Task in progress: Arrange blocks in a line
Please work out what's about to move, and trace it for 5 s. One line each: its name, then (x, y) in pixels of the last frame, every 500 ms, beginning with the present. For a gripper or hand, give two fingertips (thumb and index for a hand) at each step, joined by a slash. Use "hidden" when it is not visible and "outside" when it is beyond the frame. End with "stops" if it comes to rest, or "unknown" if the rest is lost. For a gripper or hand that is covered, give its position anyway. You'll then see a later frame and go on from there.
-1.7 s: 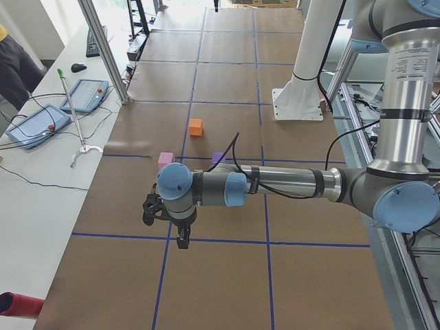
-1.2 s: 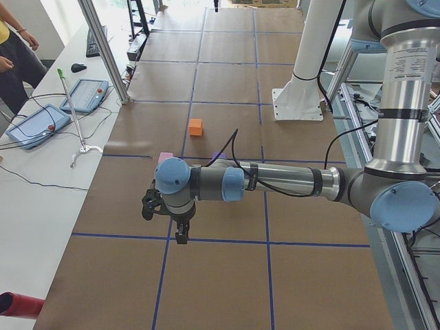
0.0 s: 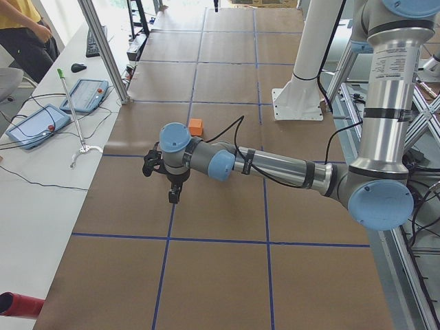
human hand on the left: (52, 36)/(48, 40) (39, 48)/(36, 52) (29, 60)/(26, 63) (27, 68)/(25, 72) (24, 70)/(22, 73) (39, 61)/(36, 65) (60, 48)/(58, 53) (63, 47)/(62, 52) (63, 49)/(63, 54) stops
human hand on the right: outside outside (53, 39)/(56, 43) (46, 44)/(48, 47) (49, 47)/(52, 51) (55, 45)/(61, 47) (62, 42)/(72, 41) (64, 41)/(73, 40) stops
robot's left gripper: (177, 199)/(183, 178) (179, 154)/(185, 136) (189, 126)/(195, 112) (192, 125)/(197, 112) (197, 128)/(201, 115) (196, 129)/(200, 117) (196, 132)/(199, 121) (195, 133)/(198, 122) (194, 132)/(197, 122) (194, 131)/(196, 124) (187, 126)/(189, 118)

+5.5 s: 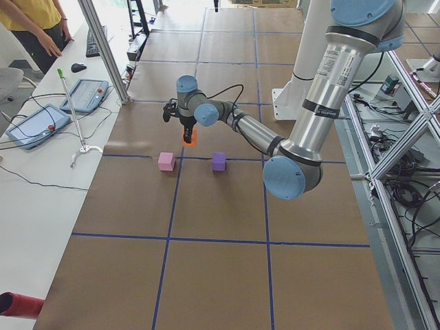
orange cube: (190, 138) (190, 148) (190, 158) (189, 162) stops
robot's left gripper: (189, 143)/(190, 135) (190, 156)/(192, 148) (189, 163)/(191, 154) (188, 167)/(190, 159) (189, 168)/(190, 159) (189, 168)/(191, 159) (189, 168)/(191, 159) (190, 168)/(191, 159) (190, 170)/(192, 158) (189, 167)/(192, 152) (182, 152)/(184, 135)

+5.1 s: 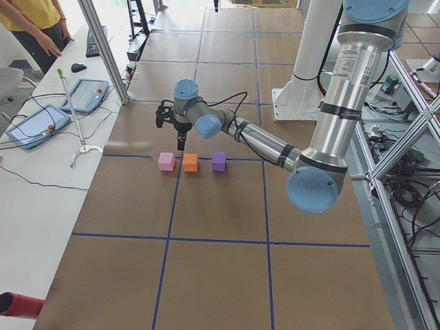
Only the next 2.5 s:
human hand on the right: (65, 39)/(73, 41) (64, 38)/(72, 41) (59, 40)/(68, 43) (49, 45)/(58, 48) (39, 50)/(47, 54) (35, 49)/(42, 54)
robot's left gripper: (181, 150)/(183, 133) (172, 154)/(177, 137) (153, 198)/(164, 178) (157, 229)/(167, 206) (165, 239)/(174, 214) (168, 243)/(176, 218)

